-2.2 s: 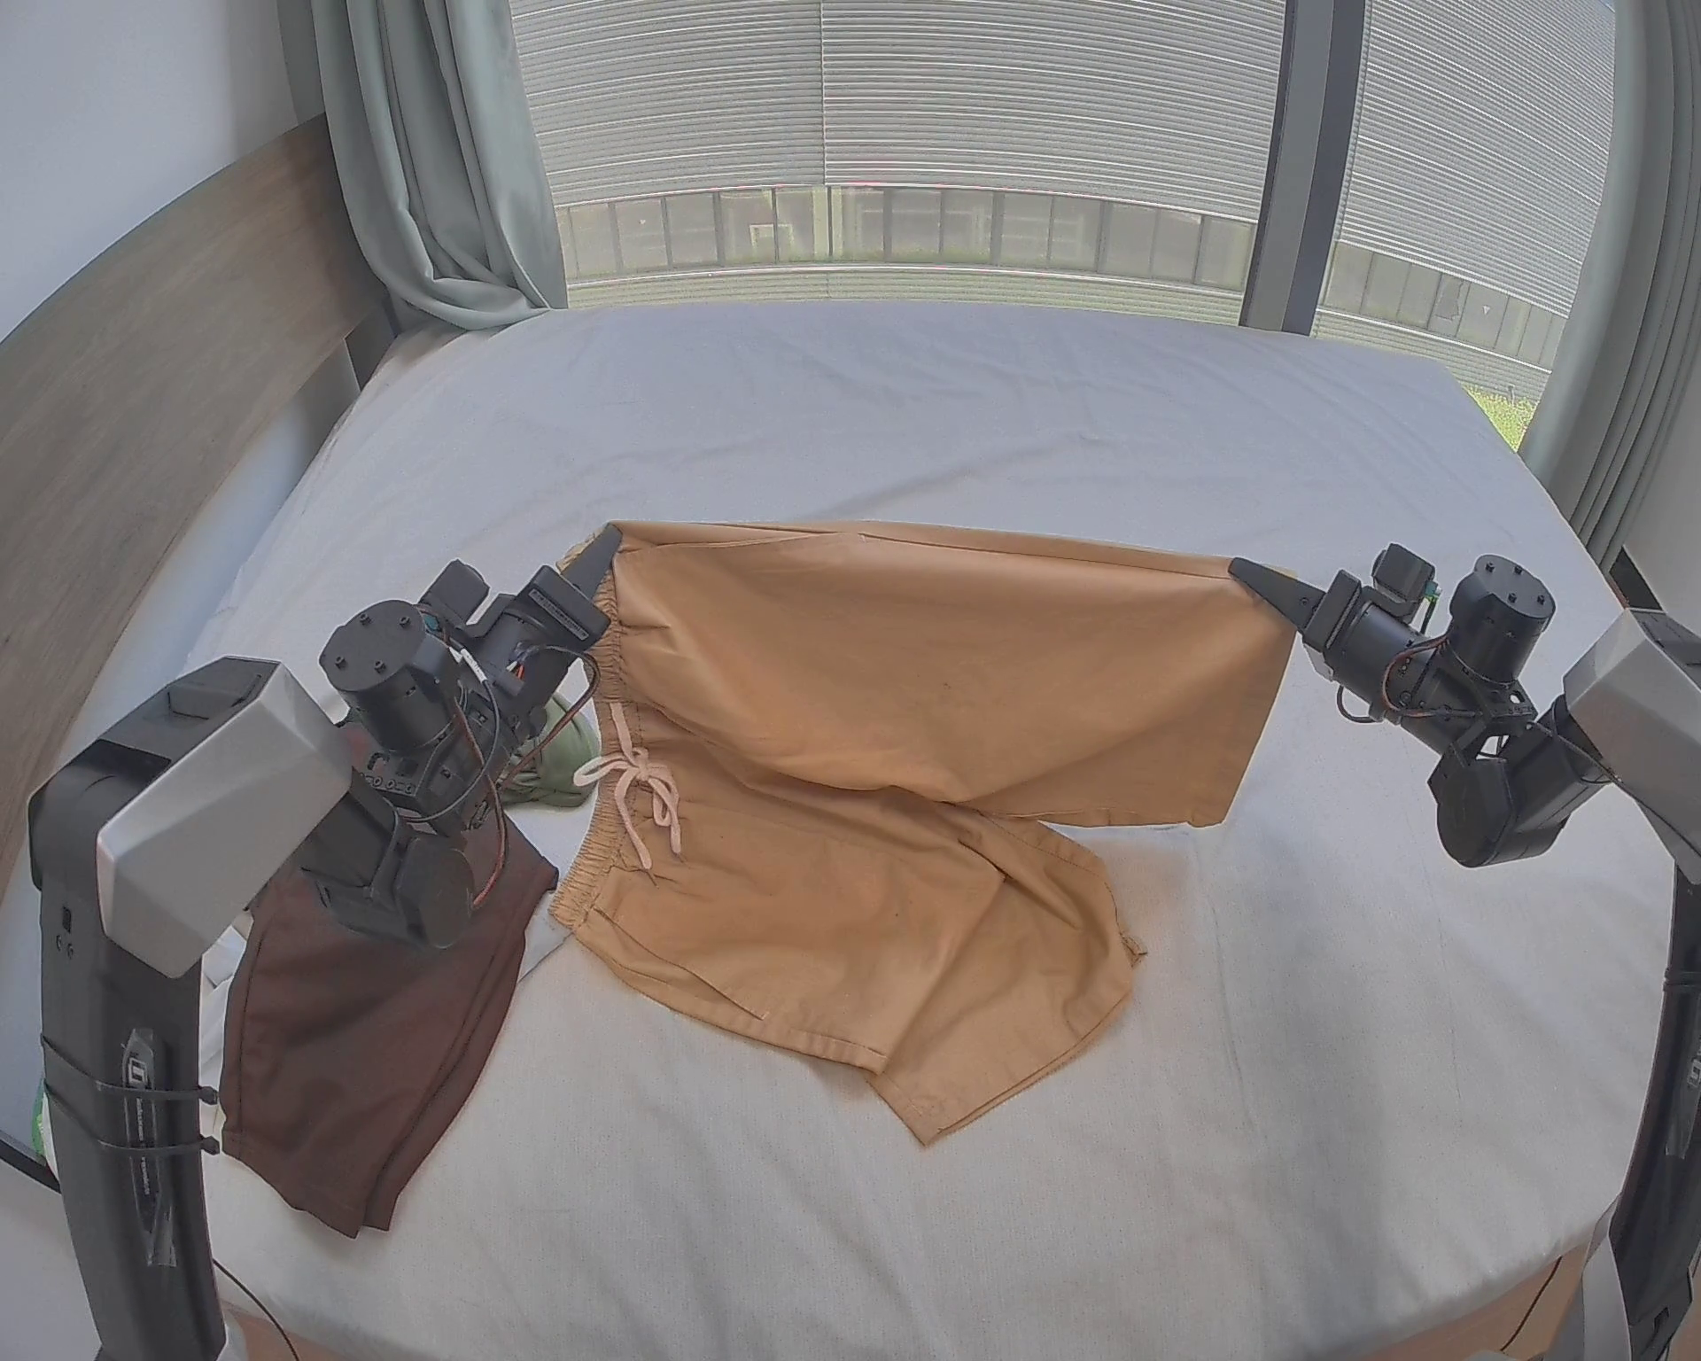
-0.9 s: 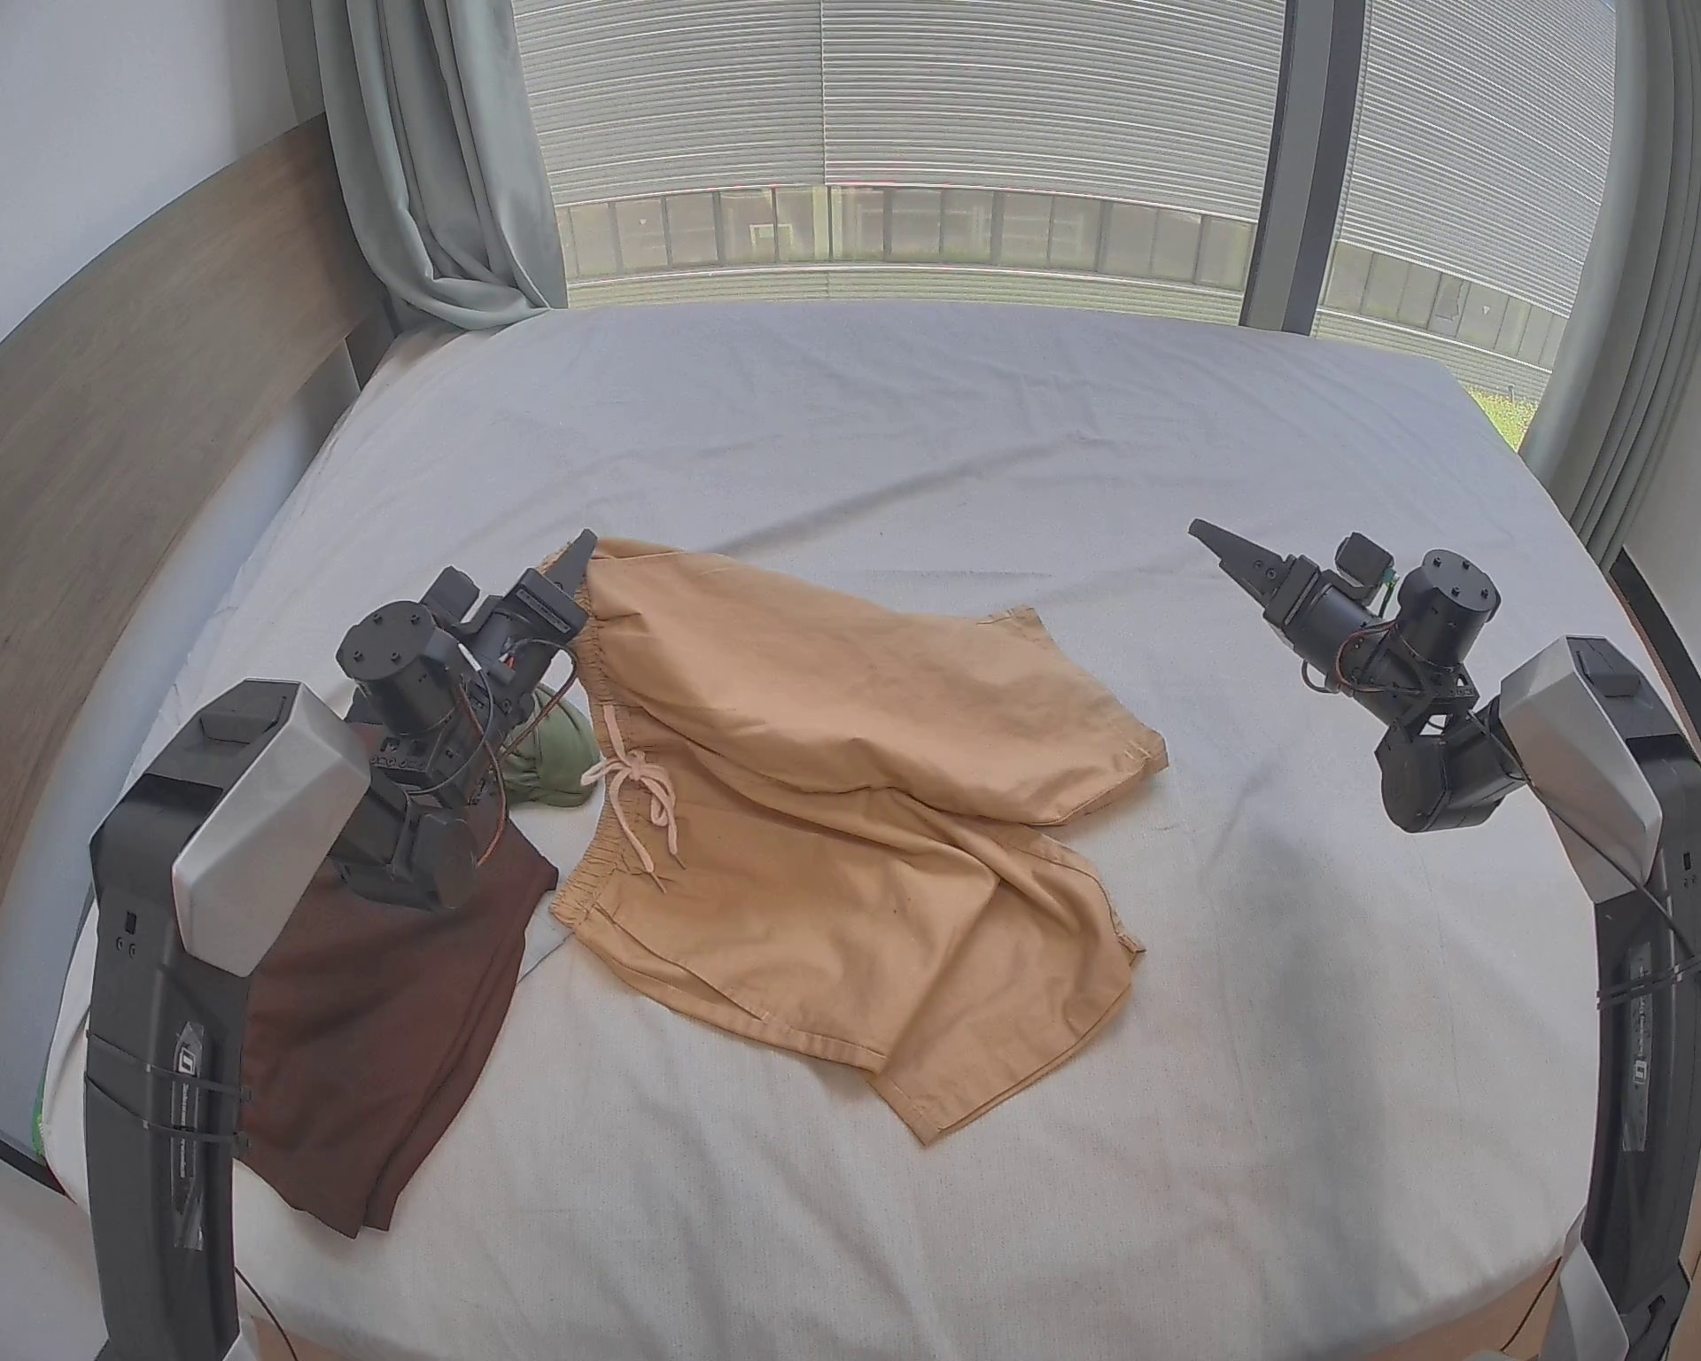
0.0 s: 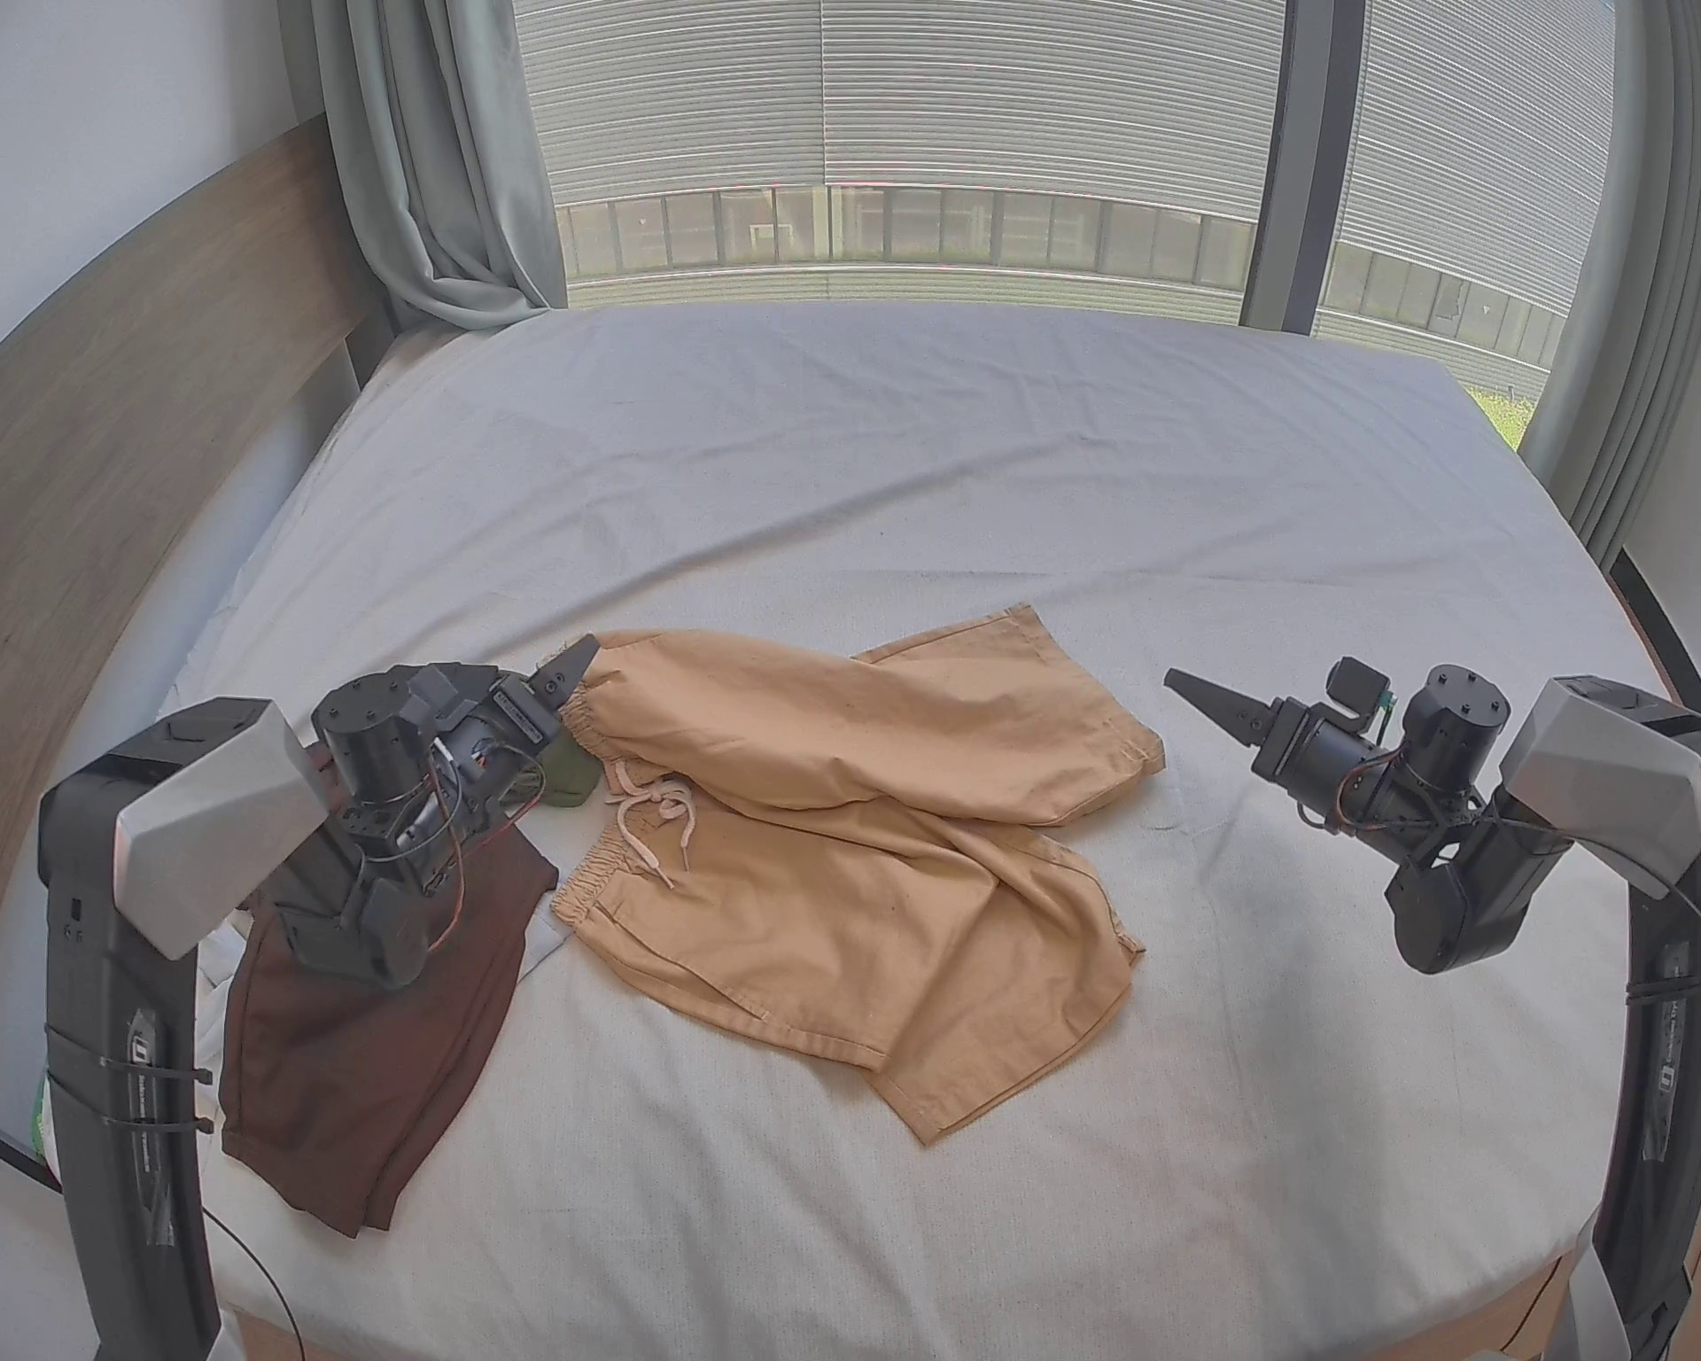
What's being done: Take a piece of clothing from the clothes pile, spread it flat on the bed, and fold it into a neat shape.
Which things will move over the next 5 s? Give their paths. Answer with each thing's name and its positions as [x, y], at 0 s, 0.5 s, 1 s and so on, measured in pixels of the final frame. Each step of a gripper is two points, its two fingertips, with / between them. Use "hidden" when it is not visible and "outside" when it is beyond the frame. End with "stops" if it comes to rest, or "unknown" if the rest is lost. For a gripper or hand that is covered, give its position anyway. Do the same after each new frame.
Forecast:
robot's left gripper: [528, 703]/[588, 649] [516, 802]/[575, 761] [522, 876]/[584, 839] [533, 902]/[596, 866] [534, 916]/[596, 882] [541, 909]/[599, 872] [559, 901]/[598, 876] [577, 899]/[582, 896] stops
robot's right gripper: [1173, 682]/[1211, 701] [1163, 805]/[1207, 819] [1155, 823]/[1200, 836] [1152, 826]/[1198, 838] [1152, 822]/[1197, 835] [1149, 824]/[1195, 836] [1149, 824]/[1194, 836] [1135, 865]/[1184, 870] [1109, 901]/[1163, 923] [1075, 938]/[1123, 982] [1088, 920]/[1131, 971]

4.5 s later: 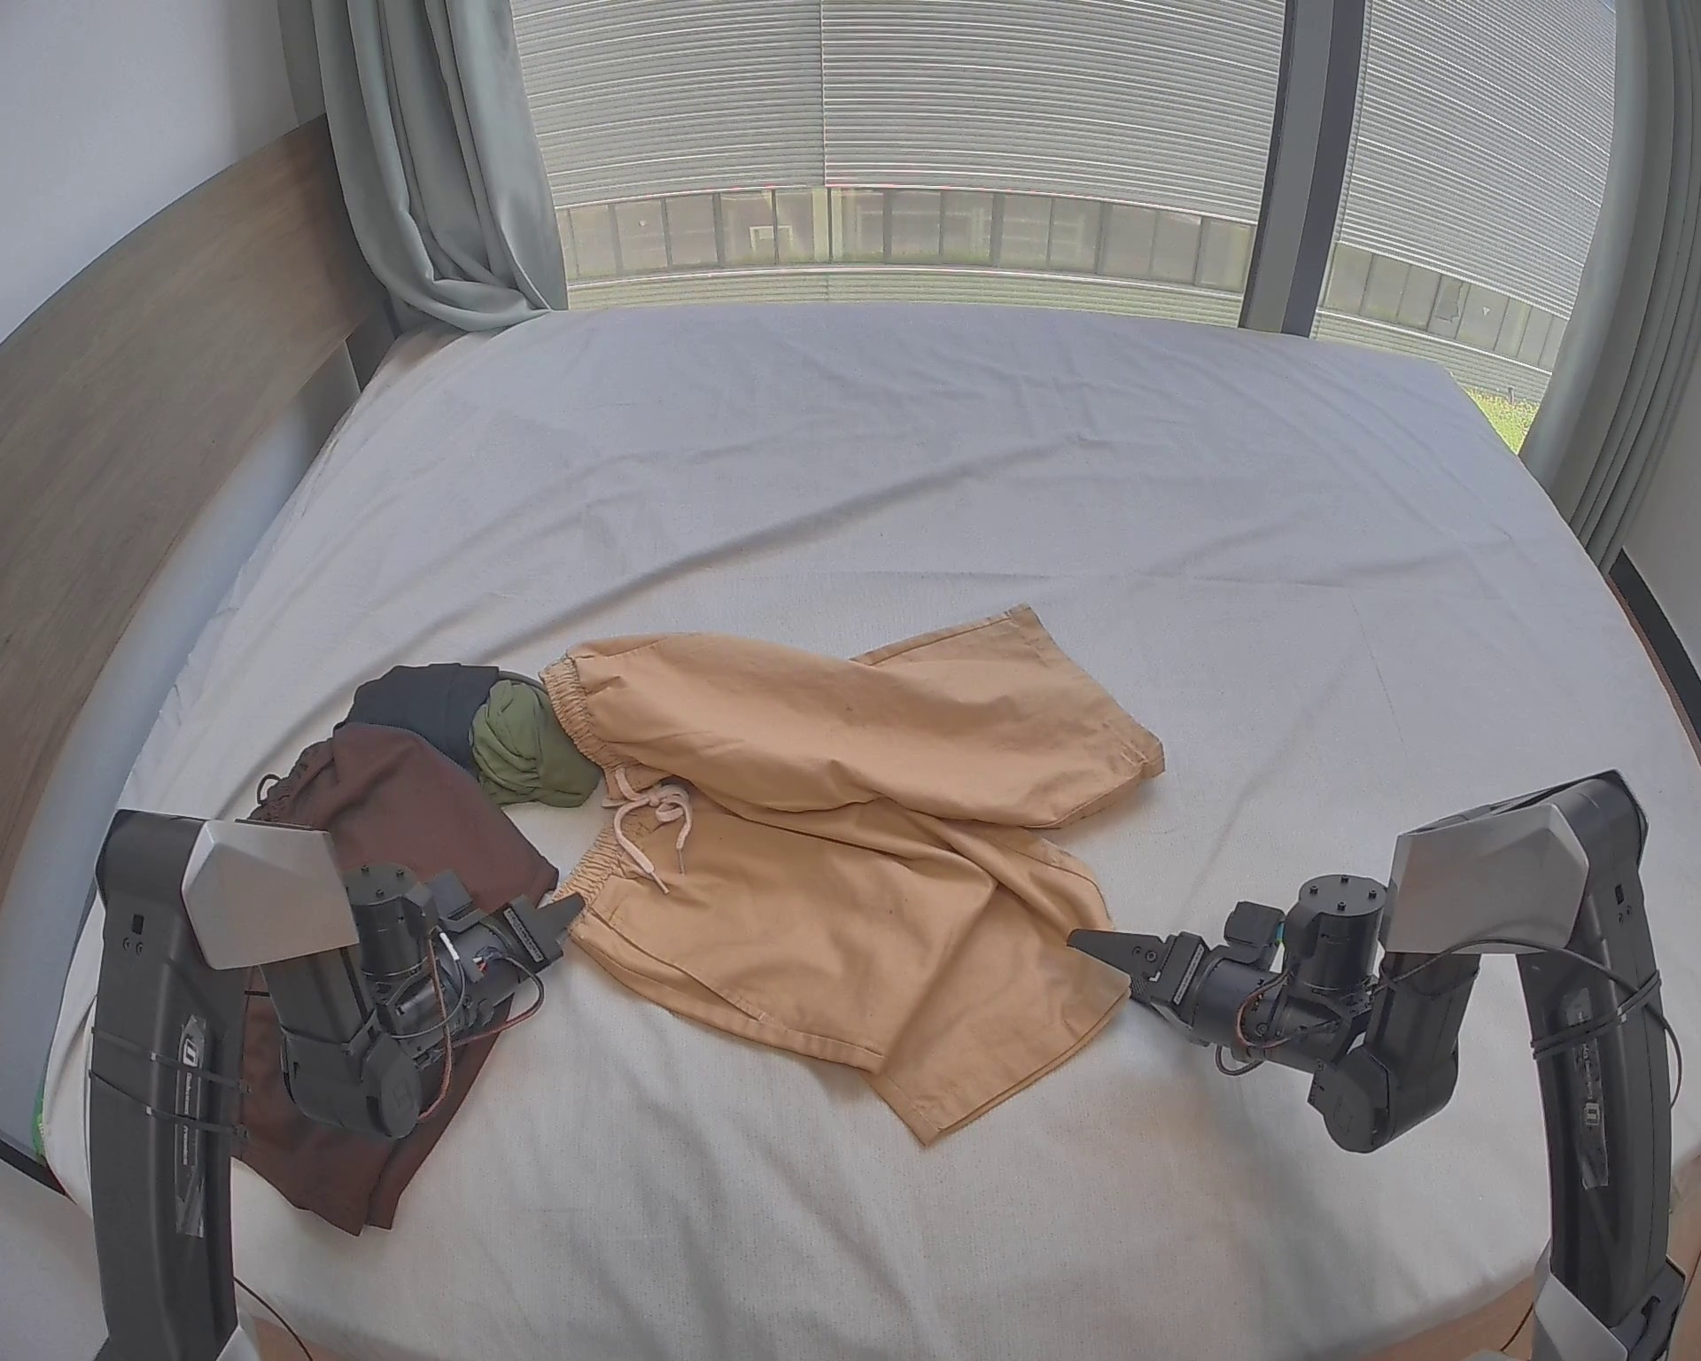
tan drawstring shorts: [861, 845] [861, 845] [861, 845] [863, 849] [867, 863] [872, 881] stops
robot's left gripper: [569, 900]/[573, 897] [569, 900]/[574, 897] [569, 901]/[575, 898] [567, 929]/[572, 925] [544, 996]/[550, 993] [538, 1033]/[544, 1031] [511, 1045]/[583, 1021] [510, 1043]/[586, 1017] [549, 1031]/[556, 1029] stops
robot's right gripper: [1075, 938]/[1123, 982] [1088, 920]/[1131, 971] [1130, 930]/[1132, 932] [1166, 887]/[1168, 890] [1185, 828]/[1187, 831] [1188, 800]/[1190, 803] [1168, 781]/[1202, 824] [1184, 928]/[1239, 958] [1188, 972]/[1248, 991] [1168, 1014]/[1228, 1027] [1120, 1060]/[1183, 1065]

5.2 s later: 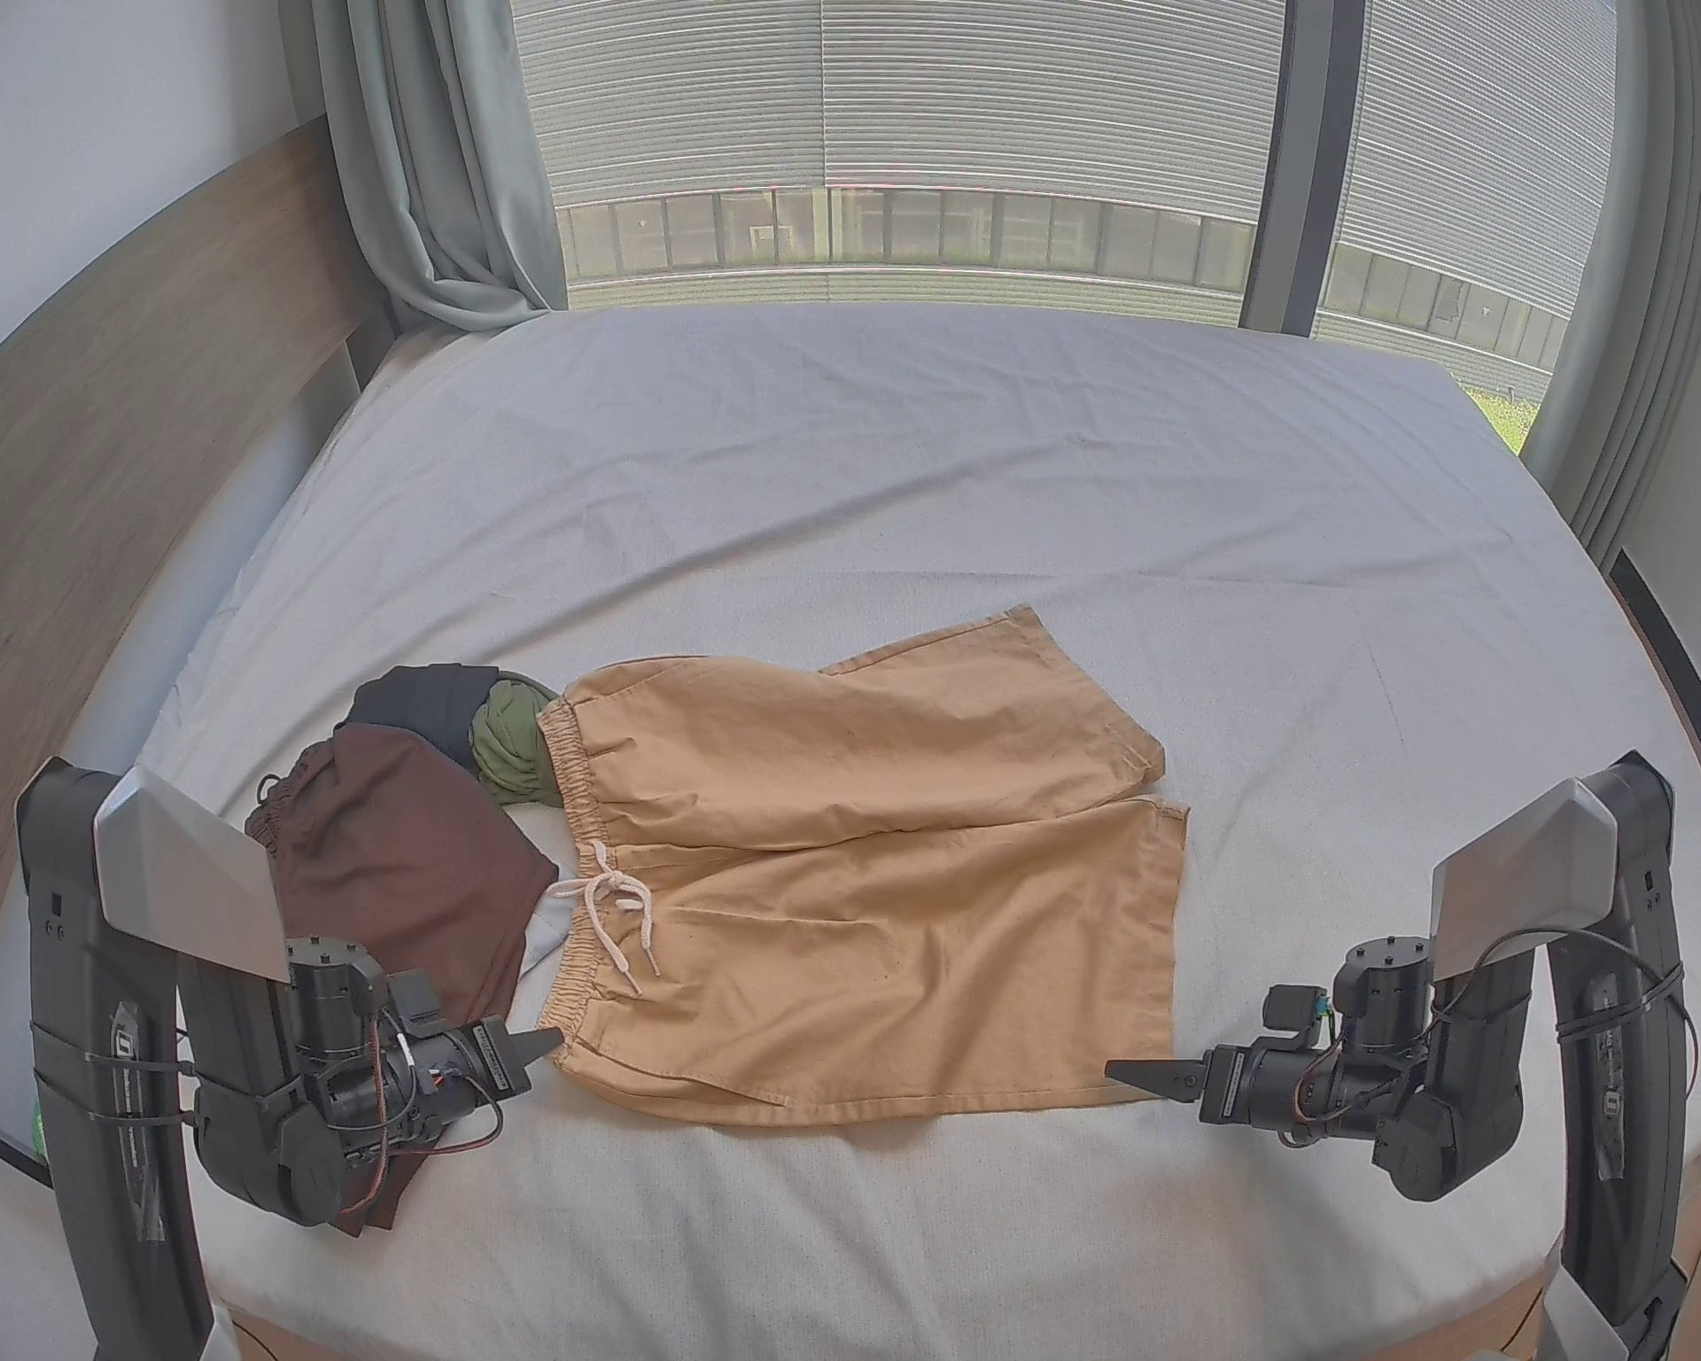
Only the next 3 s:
tan drawstring shorts: [872, 885] [873, 885] [877, 892] [878, 924] [877, 952] stops
robot's left gripper: [553, 1036]/[558, 1034] [554, 1037]/[559, 1035] [552, 1043]/[558, 1041] [541, 1093]/[547, 1092] [532, 1147]/[537, 1148] [533, 1166]/[538, 1166] [537, 1180]/[542, 1180]
robot's right gripper: [1111, 1066]/[1174, 1070] [1120, 1072]/[1144, 1073] [1147, 1075]/[1150, 1075] [1172, 1128]/[1176, 1128] [1187, 1162]/[1192, 1161] stops

